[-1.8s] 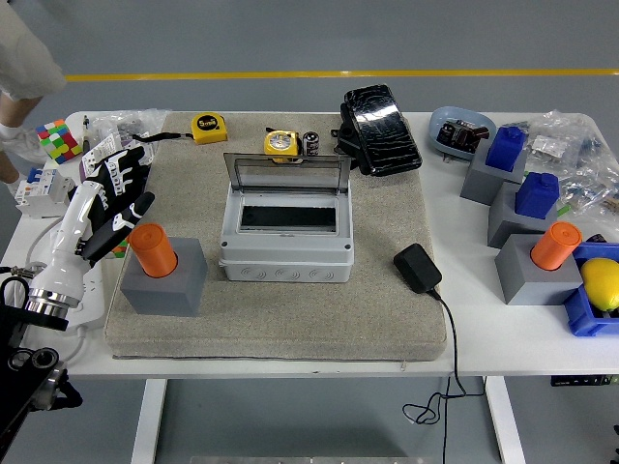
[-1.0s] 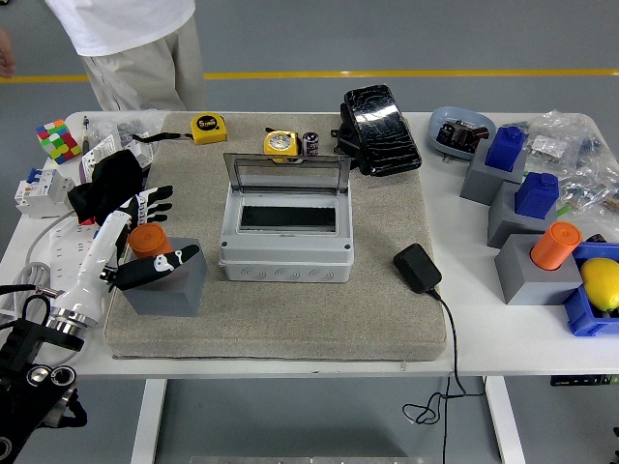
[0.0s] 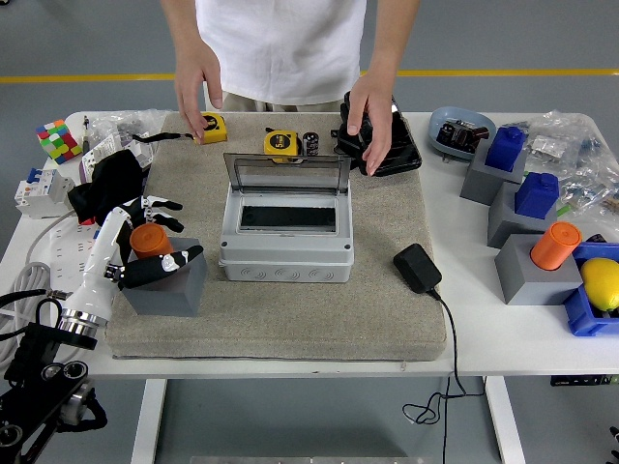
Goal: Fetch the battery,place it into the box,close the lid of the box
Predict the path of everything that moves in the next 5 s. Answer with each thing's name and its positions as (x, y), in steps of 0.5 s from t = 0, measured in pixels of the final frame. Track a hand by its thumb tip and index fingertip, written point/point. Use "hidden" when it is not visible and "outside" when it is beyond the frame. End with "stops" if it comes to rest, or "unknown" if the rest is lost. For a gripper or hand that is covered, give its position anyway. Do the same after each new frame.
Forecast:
orange cylindrical battery: (153, 250) (156, 248) (157, 248) (173, 228) (230, 200) (271, 202) (292, 207) (292, 208) (292, 212) stops
left robot hand: (201, 248)/(181, 207) (205, 245)/(184, 206) (208, 241)/(183, 216) (230, 231)/(196, 200) (282, 223)/(262, 184) (311, 230)/(306, 188) (325, 235)/(329, 193) (328, 234)/(329, 191) (329, 235)/(327, 192) (331, 211)/(327, 168) (327, 173)/(313, 129)
right robot hand: (617, 448)/(610, 428) (617, 447)/(608, 427) (617, 447)/(608, 427) (617, 448)/(607, 429) (617, 452)/(605, 432) (617, 454)/(602, 434) (617, 456)/(598, 435) stops
human hand on the left: (219, 106)/(202, 138) (246, 155)/(223, 200) (252, 155)/(227, 203) stops
human hand on the right: (352, 132)/(369, 173) (336, 162)/(356, 215) (334, 174)/(353, 218) stops

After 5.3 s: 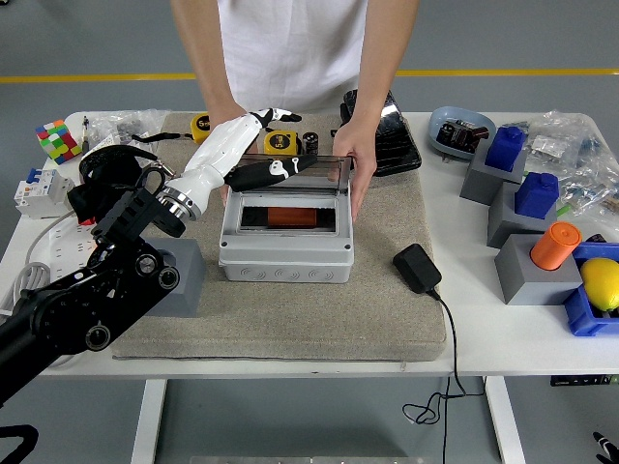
tinted transparent box lid: (288, 173) (287, 177) (285, 187) (286, 190) (287, 211) stops
left robot hand: (316, 159)/(300, 119) (304, 194)/(291, 153) (289, 216)/(282, 179) (266, 202)/(262, 178) (251, 199)/(251, 180) (171, 127)/(174, 106) (97, 87)/(100, 74) (73, 80)/(74, 68) (67, 79)/(70, 67) (74, 81)/(76, 69) (75, 77)/(78, 65)
human hand on the left: (254, 156)/(228, 205) (254, 156)/(228, 205) (255, 165)/(227, 204) (255, 165)/(227, 205) (260, 161)/(228, 198) (103, 14)/(103, 25) outside outside outside outside outside
human hand on the right: (334, 178)/(353, 218) (334, 176)/(353, 218) (332, 178)/(352, 218) (333, 179)/(352, 218) (333, 178)/(353, 218) (289, 86)/(295, 109) outside outside outside outside outside

